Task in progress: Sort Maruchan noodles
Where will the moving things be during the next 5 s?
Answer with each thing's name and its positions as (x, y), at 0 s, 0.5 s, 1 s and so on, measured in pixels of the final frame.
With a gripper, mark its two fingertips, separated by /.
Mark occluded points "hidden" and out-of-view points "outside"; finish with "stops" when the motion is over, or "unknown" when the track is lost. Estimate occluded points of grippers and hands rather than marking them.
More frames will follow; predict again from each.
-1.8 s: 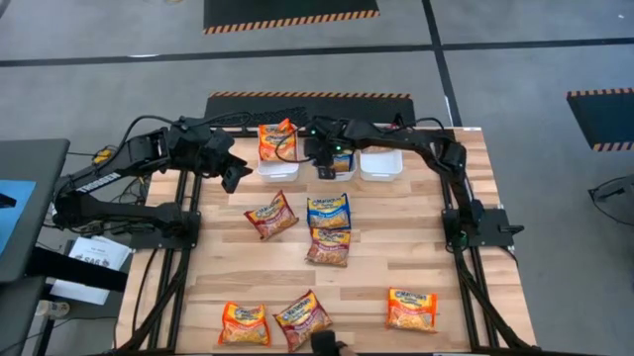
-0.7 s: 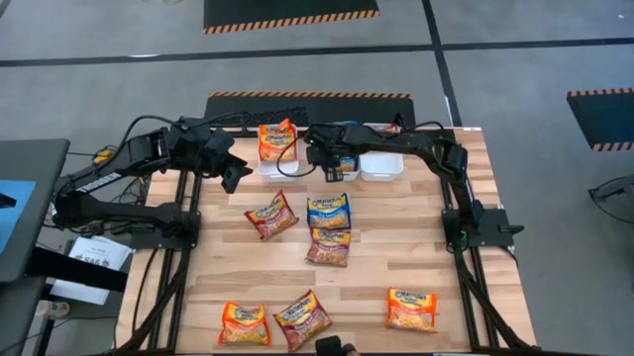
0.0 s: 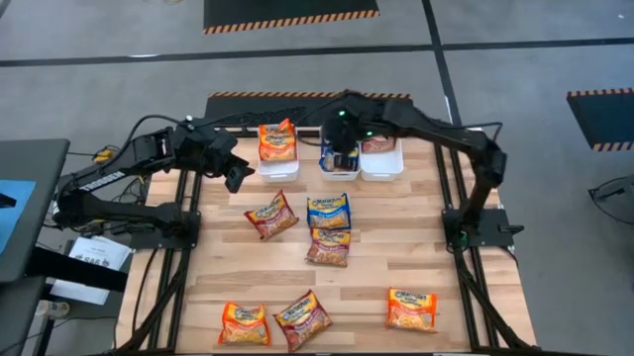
maroon noodle packet: (272, 216) (272, 216) (272, 216) (272, 216) (273, 216) (273, 217) (273, 218) (274, 223) (279, 210) (286, 190) (294, 177)
robot's left gripper: (249, 163)/(254, 170) (248, 177)/(252, 184) (243, 193)/(248, 202) (237, 202)/(240, 209) (253, 201)/(257, 207) (261, 201)/(264, 207) (265, 215)/(268, 221) (267, 224)/(267, 225) (272, 214)/(272, 214) (276, 187)/(276, 187) (281, 171)/(281, 171)
robot's right gripper: (327, 147)/(327, 140) (332, 150)/(335, 139) (327, 183)/(332, 169) (326, 204)/(331, 190) (326, 206)/(331, 192) (326, 205)/(331, 192) (327, 205)/(331, 191) (326, 201)/(331, 189) (328, 179)/(333, 166) (331, 157)/(334, 146) (325, 143)/(327, 133)

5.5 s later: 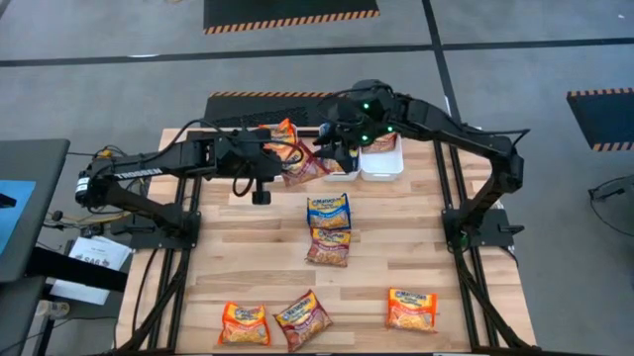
maroon noodle packet: (302, 164) (305, 164) (307, 162) (309, 164) (311, 165) (309, 164) (314, 161) (343, 141) (360, 133) (377, 125) (380, 136)
robot's left gripper: (287, 167)/(287, 167) (290, 165)/(290, 165) (290, 163)/(290, 163) (291, 160)/(291, 160) (295, 158)/(295, 158) (292, 151)/(292, 154) (291, 145)/(294, 157) (293, 139)/(297, 151) (293, 139)/(297, 150) (288, 130)/(293, 141) (283, 121)/(289, 131)
robot's right gripper: (312, 157)/(313, 145) (306, 155)/(308, 144) (309, 148)/(313, 138) (306, 158)/(308, 149) (304, 164)/(304, 160) (303, 161)/(303, 161) (313, 156)/(313, 156) (341, 135)/(341, 135) (378, 100)/(378, 100) (387, 110)/(387, 110) (382, 128)/(382, 127)

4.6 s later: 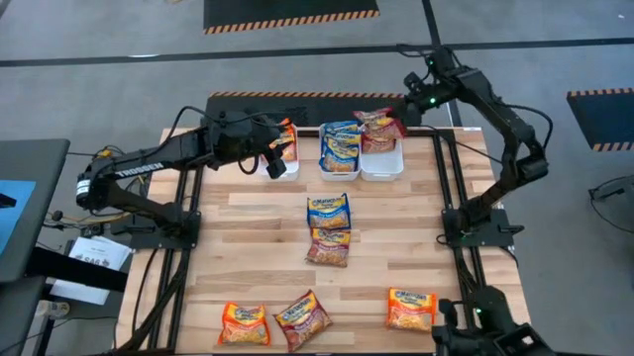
maroon noodle packet: (380, 124) (380, 139) (378, 143) (377, 143) (377, 144) (378, 148) stops
robot's left gripper: (287, 128)/(293, 139) (283, 120)/(288, 131) (284, 121)/(289, 132) (284, 121)/(289, 132) (285, 123)/(290, 134) (283, 127)/(289, 137) (288, 140)/(292, 150) (280, 163)/(283, 172) (275, 199)/(275, 209) (272, 216)/(270, 226) (270, 225)/(267, 236)
robot's right gripper: (385, 114)/(385, 114) (381, 130)/(381, 130) (380, 137)/(380, 137) (381, 140)/(383, 138) (386, 137)/(392, 130) (393, 129)/(400, 123) (387, 131)/(392, 125) (385, 165)/(389, 158) (395, 208)/(398, 198) (423, 232)/(433, 227) (429, 256)/(441, 254)

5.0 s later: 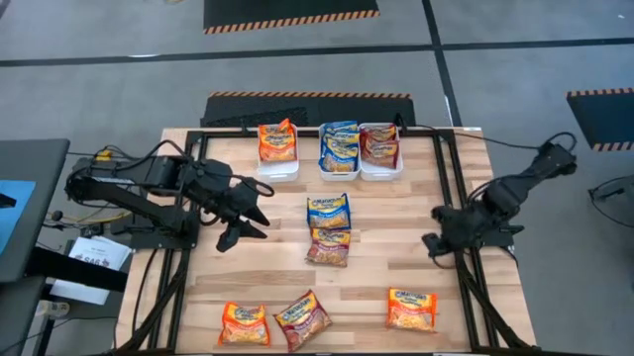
orange noodle packet: (411, 310) (411, 310) (412, 310) (412, 318) (410, 328) (403, 306) (396, 285) (387, 271) (377, 257) (362, 243) (349, 227)
robot's left gripper: (270, 225)/(267, 236) (269, 229)/(266, 240) (268, 230)/(266, 241) (268, 230)/(265, 241) (268, 226)/(266, 237) (268, 226)/(266, 237) (270, 219)/(268, 231) (274, 218)/(274, 233) (301, 218)/(302, 232) (319, 221)/(318, 234) (326, 213)/(325, 226)
robot's right gripper: (429, 256)/(441, 254) (423, 283)/(432, 274) (418, 298)/(426, 287) (416, 311)/(423, 300) (416, 315)/(417, 314) (411, 299)/(411, 299) (404, 281)/(404, 281) (397, 271)/(397, 271) (387, 257)/(387, 257) (373, 242)/(373, 242) (362, 222)/(362, 222)

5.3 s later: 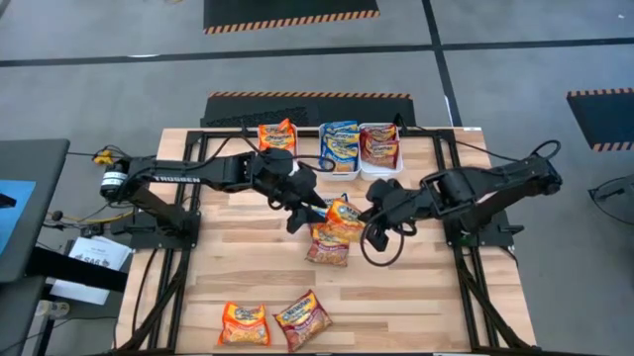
orange noodle packet: (346, 221) (340, 212) (335, 204) (325, 189) (308, 166) (291, 142) (286, 143) (281, 143) (279, 145) (279, 150) (278, 154)
robot's left gripper: (327, 207)/(327, 220) (330, 203)/(329, 216) (329, 206)/(329, 210) (324, 188)/(324, 189) (295, 147)/(295, 147) (284, 144)/(285, 144) (269, 139)/(269, 139) (266, 143)/(266, 143) (274, 149)/(274, 149) (272, 149)/(273, 150) (269, 156)/(272, 159)
robot's right gripper: (358, 218)/(358, 218) (351, 207)/(351, 207) (348, 202)/(349, 201) (350, 178)/(354, 171) (377, 139)/(382, 130) (382, 136)/(387, 128) (375, 135)/(381, 127) (368, 129)/(374, 122) stops

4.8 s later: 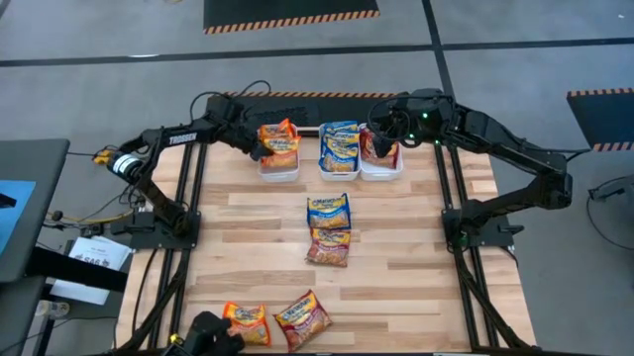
blue noodle packet: (328, 213) (328, 213) (328, 213) (328, 213) (328, 213) (328, 213) (328, 213) (328, 213) (329, 213) (334, 209) (337, 186)
robot's left gripper: (272, 151)/(274, 153) (265, 154)/(270, 157) (262, 146)/(267, 149) (262, 112)/(267, 115) (269, 112)/(272, 115) (268, 133)/(272, 139) (274, 148)/(278, 156) stops
robot's right gripper: (366, 125)/(373, 119) (366, 125)/(373, 119) (366, 126)/(373, 119) (354, 128)/(359, 120) (340, 139)/(343, 129) (334, 178)/(334, 169) (331, 200)/(330, 191) (332, 208)/(331, 199) (333, 210)/(332, 205) (339, 205)/(339, 205) (342, 187)/(342, 187)

